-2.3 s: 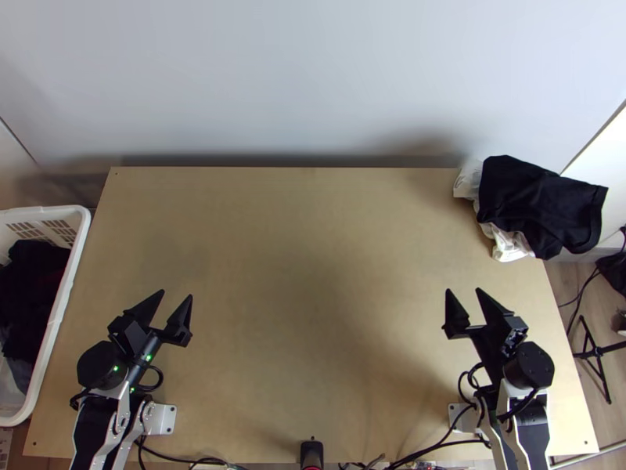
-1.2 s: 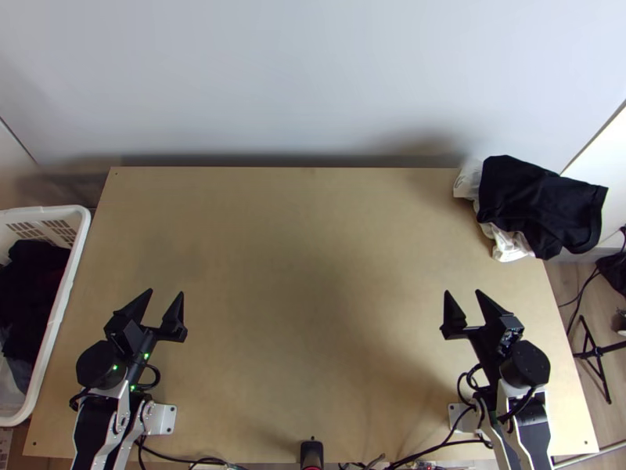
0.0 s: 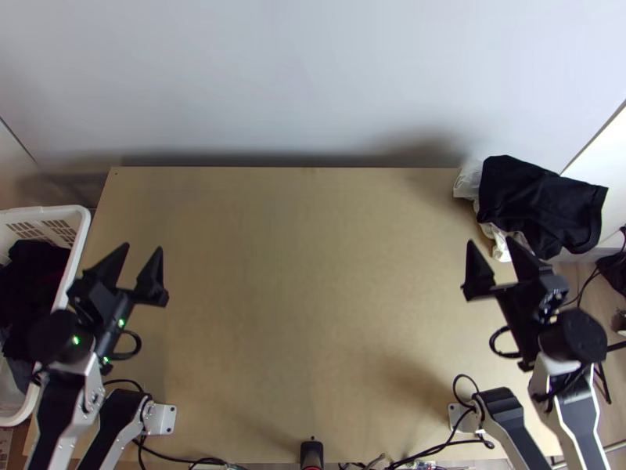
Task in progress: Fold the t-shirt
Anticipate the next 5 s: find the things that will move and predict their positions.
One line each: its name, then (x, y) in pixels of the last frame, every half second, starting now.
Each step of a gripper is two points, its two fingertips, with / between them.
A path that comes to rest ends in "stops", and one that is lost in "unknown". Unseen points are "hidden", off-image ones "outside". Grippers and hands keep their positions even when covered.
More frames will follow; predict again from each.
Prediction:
robot's left gripper: (131, 242)/(165, 247) (112, 174)/(154, 176) (117, 129)/(157, 122) (122, 117)/(161, 110) (62, 149)/(97, 134) (8, 199)/(40, 179) outside/(21, 225) outside/(22, 260) (13, 305)/(38, 285) (27, 320)/(52, 299) (40, 317)/(54, 307)
robot's right gripper: (466, 238)/(507, 234) (473, 161)/(519, 164) (453, 90)/(497, 97) (424, 101)/(466, 105) (406, 134)/(446, 135) (398, 153)/(435, 155) (389, 164)/(426, 163) (386, 166)/(423, 164) (384, 166)/(421, 163) (384, 164)/(421, 160) (384, 161)/(422, 157)

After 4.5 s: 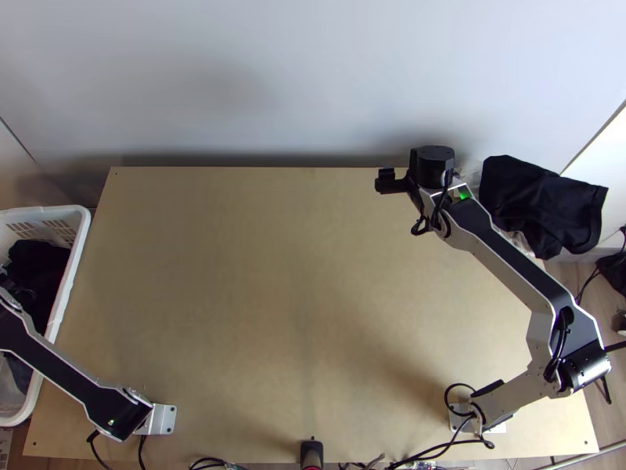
black t-shirt: (29, 292) (29, 292) (29, 292) (29, 291) (29, 287) (28, 276) (33, 256) (57, 237) (97, 229) (137, 222) (174, 224)
robot's left gripper: (27, 320)/(52, 299) (40, 317)/(54, 307) (41, 307)/(41, 307) (23, 293)/(23, 293) (6, 265)/(6, 265) outside (1, 196)/(1, 196) (43, 163)/(43, 163) (118, 153)/(118, 153) (192, 163)/(192, 163) (265, 202)/(265, 202)
robot's right gripper: (384, 164)/(421, 160) (384, 161)/(422, 157) (385, 159)/(424, 154) (386, 159)/(425, 154) (392, 160)/(432, 155) (408, 164)/(449, 161) (421, 167)/(462, 166) (434, 170)/(476, 171) (450, 182)/(493, 186) (458, 201)/(499, 206) (474, 211)/(516, 219)

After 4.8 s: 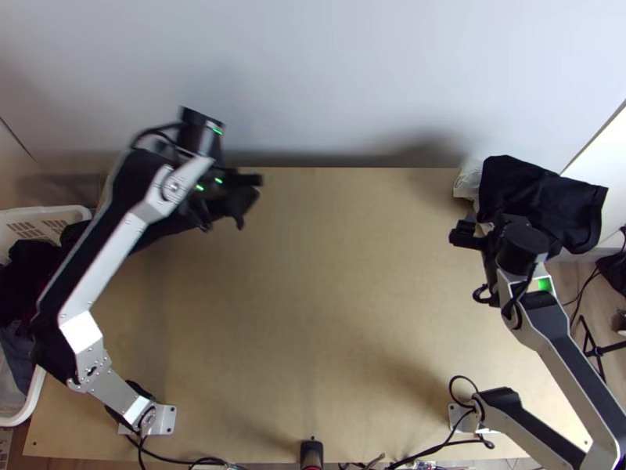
black t-shirt: (161, 217) (192, 235) (223, 252) (248, 261) (258, 263) stops
robot's left gripper: (237, 185)/(237, 185) (303, 217)/(303, 217) (362, 237)/(362, 237) (400, 257)/(400, 257) (403, 280)/(434, 292) (366, 269)/(397, 282) (327, 252)/(358, 265) (313, 236)/(345, 249) (301, 226)/(333, 238) (295, 221)/(328, 232) (286, 213)/(319, 223)
robot's right gripper: (467, 208)/(509, 215) (482, 218)/(524, 228) (499, 236)/(540, 249) (521, 250)/(561, 268) (533, 259)/(574, 279) (515, 265)/(555, 281) (466, 289)/(505, 295) (439, 295)/(474, 294) (408, 314)/(441, 304) (387, 321)/(417, 305) (393, 306)/(408, 297)

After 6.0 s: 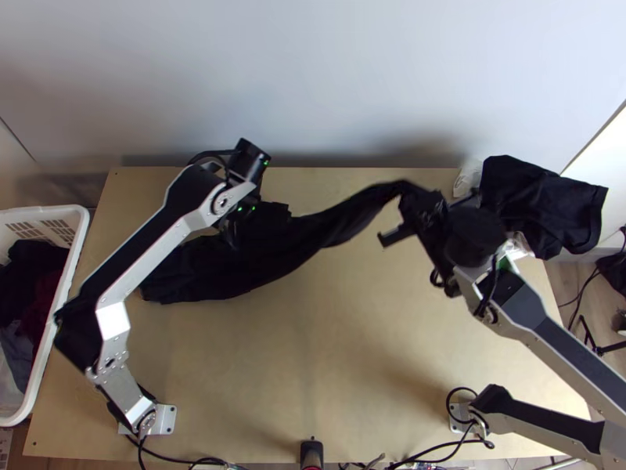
black t-shirt: (264, 249) (293, 235) (318, 227) (327, 217) (333, 212) (326, 199) (317, 181) (311, 177) (303, 183) (296, 191) (290, 208)
robot's left gripper: (242, 212)/(277, 219) (235, 225)/(270, 236) (279, 265)/(303, 297) (298, 272)/(318, 303) (302, 265)/(303, 266) (258, 177)/(258, 177) (205, 141)/(205, 141) (169, 146)/(175, 147) (144, 150)/(181, 150) (129, 128)/(168, 126) (88, 93)/(129, 84)
robot's right gripper: (404, 173)/(404, 173) (414, 107)/(414, 107) (410, 94)/(410, 94) (423, 86)/(423, 86) (433, 86)/(433, 86) (437, 86)/(437, 86) (443, 79)/(443, 79) (441, 79)/(441, 79) (437, 82)/(437, 82) (427, 97)/(427, 97) (386, 151)/(386, 151)

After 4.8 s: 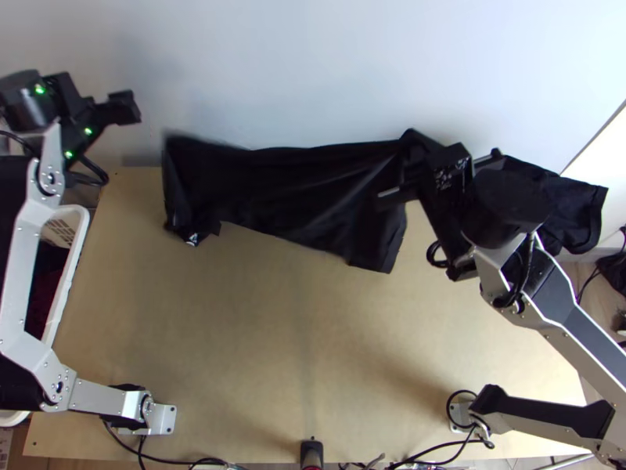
black t-shirt: (291, 197) (287, 224) (284, 239) (286, 238) (287, 235) (288, 233) (285, 234) (274, 236) (262, 238) (268, 260) (274, 276)
robot's left gripper: (96, 99)/(137, 93) (94, 100)/(133, 89) (142, 177)/(178, 181) (156, 239)/(187, 241) (188, 252)/(216, 250) (212, 248)/(213, 248) (186, 195)/(186, 195) (166, 147)/(166, 147) (160, 110)/(160, 110) (178, 103)/(178, 103) (263, 139)/(263, 139)
robot's right gripper: (406, 127)/(406, 127) (365, 171)/(365, 171) (366, 180)/(366, 180) (364, 173)/(364, 173) (364, 168)/(364, 168) (368, 162)/(368, 162) (370, 167)/(370, 167) (360, 224)/(360, 224) (314, 311)/(314, 311) (247, 363)/(247, 363) (208, 374)/(208, 374)

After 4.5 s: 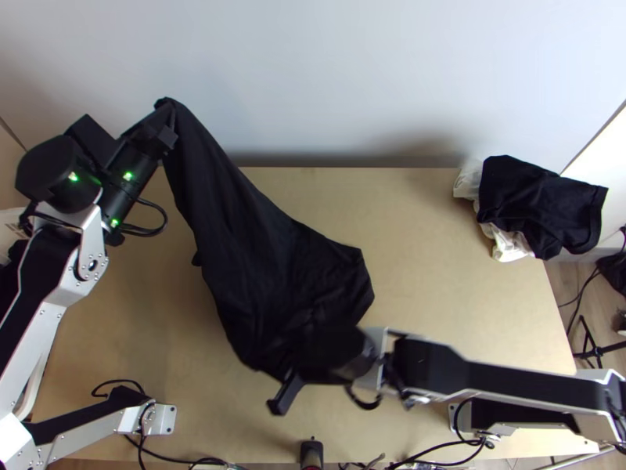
black t-shirt: (268, 260) (274, 276) (288, 282) (294, 293) (292, 304) stops
robot's left gripper: (178, 103)/(178, 103) (263, 139)/(263, 139) (336, 174)/(336, 174) (380, 214)/(400, 219) (373, 227)/(404, 235) (297, 179)/(330, 183) (195, 187)/(231, 187) (148, 234)/(180, 227) (142, 261)/(173, 254) (130, 276)/(160, 266) (124, 283)/(154, 272)
robot's right gripper: (247, 363)/(247, 363) (208, 374)/(208, 374) (226, 377)/(226, 377) (233, 376)/(233, 376) (222, 394)/(251, 350) (263, 330)/(295, 292) (311, 266)/(343, 244) (281, 248)/(311, 227) (242, 247)/(271, 227) (220, 249)/(247, 230) (226, 253)/(251, 236)

